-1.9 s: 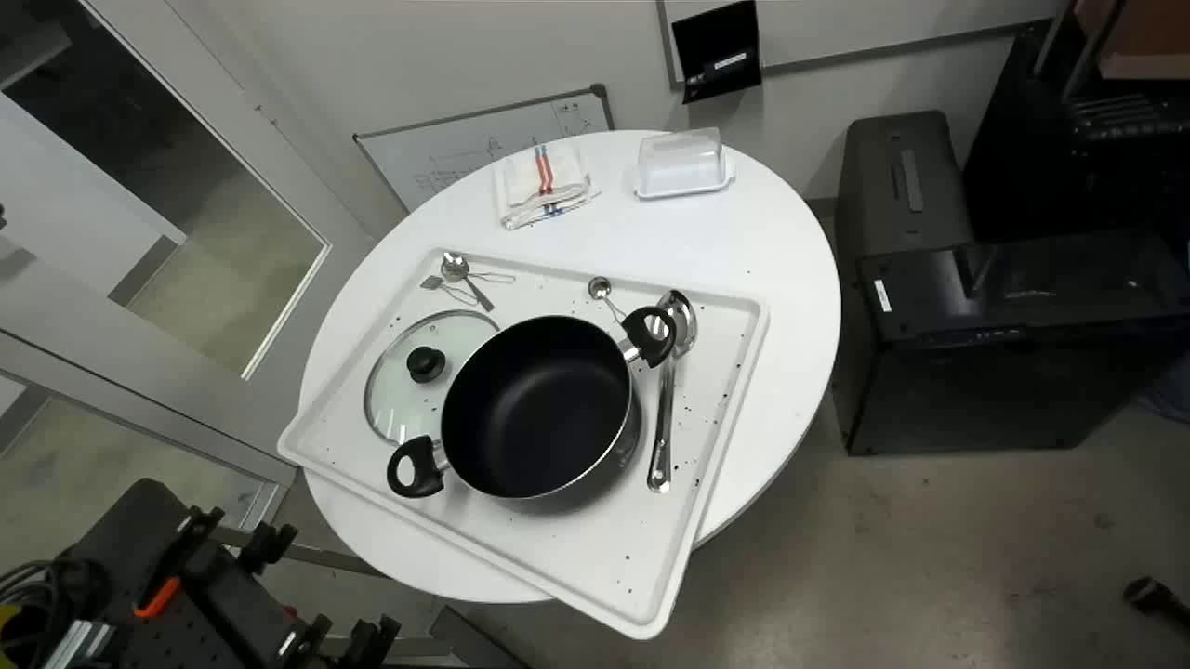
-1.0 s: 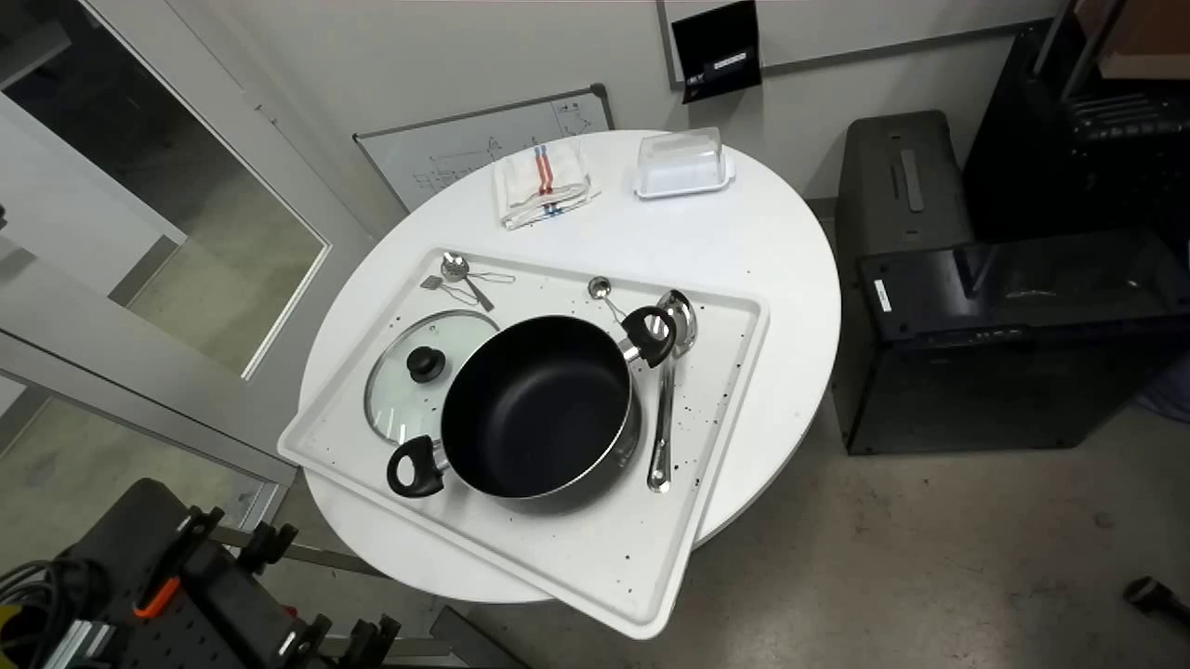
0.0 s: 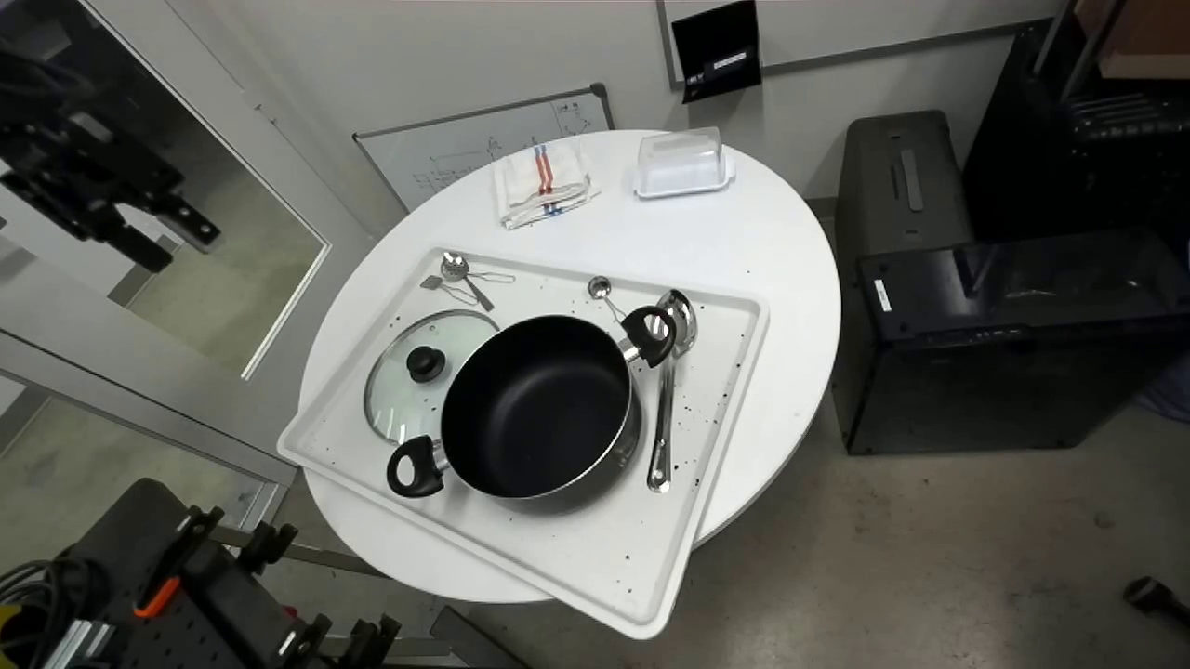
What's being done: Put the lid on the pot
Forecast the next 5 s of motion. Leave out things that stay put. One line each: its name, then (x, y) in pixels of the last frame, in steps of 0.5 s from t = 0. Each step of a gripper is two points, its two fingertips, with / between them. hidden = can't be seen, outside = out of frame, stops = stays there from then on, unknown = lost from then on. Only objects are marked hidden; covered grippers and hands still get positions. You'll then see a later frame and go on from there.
gripper: (217, 244)/(171, 264) (311, 260)/(249, 291) (367, 289)/(303, 324) (410, 318)/(351, 355) (414, 330)/(361, 367) (431, 333)/(383, 368) (447, 335)/(400, 369) (449, 339)/(402, 373) (448, 347)/(411, 375) stops

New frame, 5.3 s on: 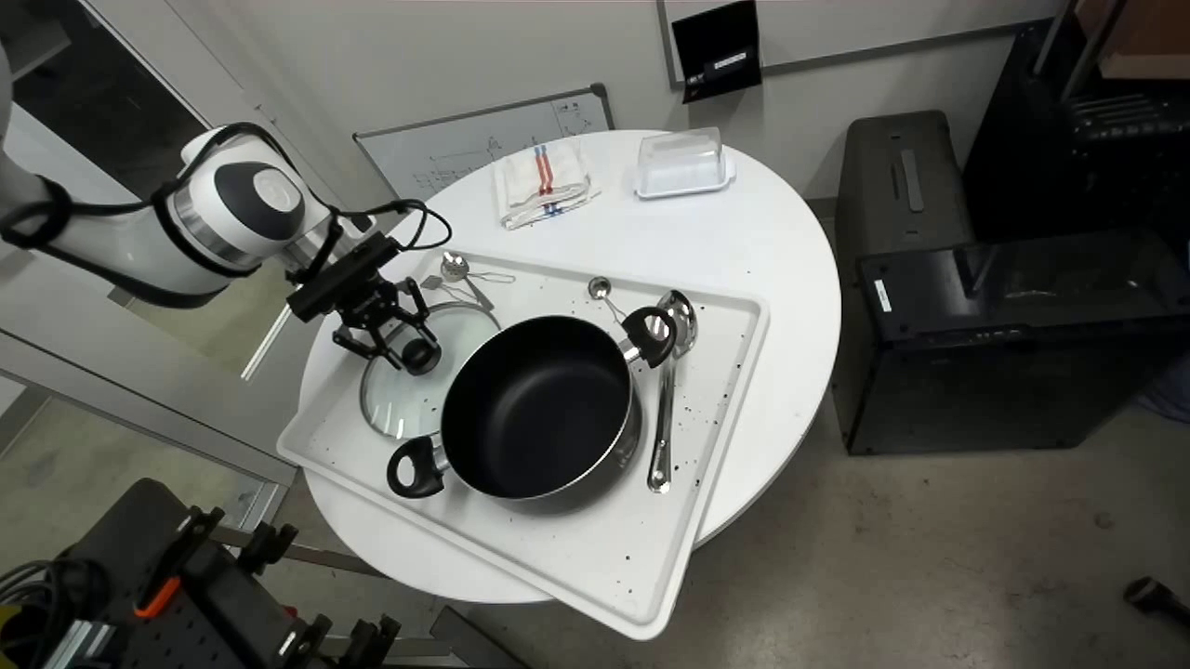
glass lid with black knob: (431, 372) (402, 354) (379, 342) (395, 347) (417, 358) (439, 369) (462, 379) (484, 384) (507, 389) (521, 394) (526, 398)
gripper: (435, 348)/(411, 368) (405, 329)/(380, 351) (379, 314)/(353, 337) (395, 318)/(366, 341) (423, 330)/(389, 347) (442, 349)/(406, 359) (466, 365)/(429, 369) (492, 370)/(456, 370) (514, 375)/(480, 372) (524, 387)/(490, 381) (531, 397)/(497, 389)

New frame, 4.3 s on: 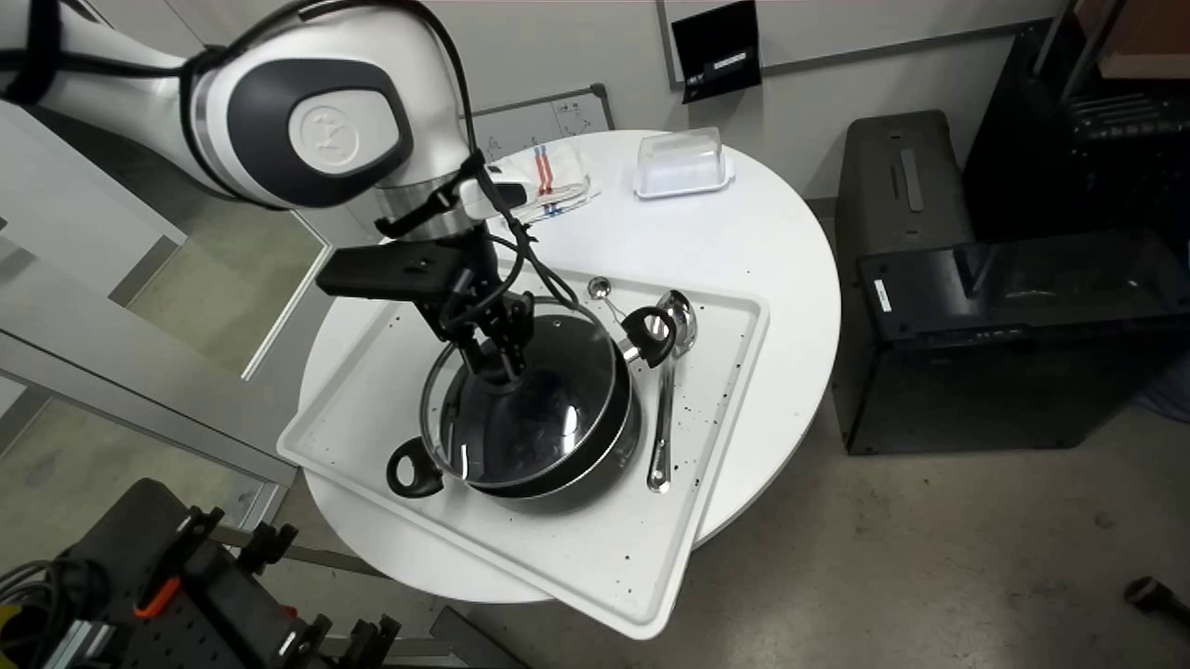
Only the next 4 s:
gripper: (519, 380)/(485, 375) (528, 394)/(494, 387) (532, 395)/(499, 388) (533, 394)/(499, 386) (532, 394)/(499, 386) (531, 394)/(498, 387) (535, 393)/(502, 386) (536, 395)/(503, 388) (544, 381)/(490, 371)

